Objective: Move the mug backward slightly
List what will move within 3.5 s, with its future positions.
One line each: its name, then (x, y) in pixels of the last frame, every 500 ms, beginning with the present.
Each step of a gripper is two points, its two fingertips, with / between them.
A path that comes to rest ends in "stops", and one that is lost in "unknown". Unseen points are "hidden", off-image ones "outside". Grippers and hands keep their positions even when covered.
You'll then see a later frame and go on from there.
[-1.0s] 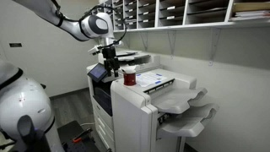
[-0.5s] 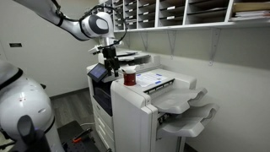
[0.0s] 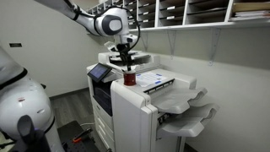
red mug: (130, 78) (130, 78) (131, 78) (133, 75) (136, 67) (138, 68) (139, 72) (139, 73)
gripper: (130, 70)/(125, 66) (134, 77)/(130, 72) (135, 78)/(134, 75) (135, 76)/(135, 75) (137, 66)/(137, 65) (140, 68)/(139, 67) (141, 73)/(140, 72) (138, 69)/(136, 67)

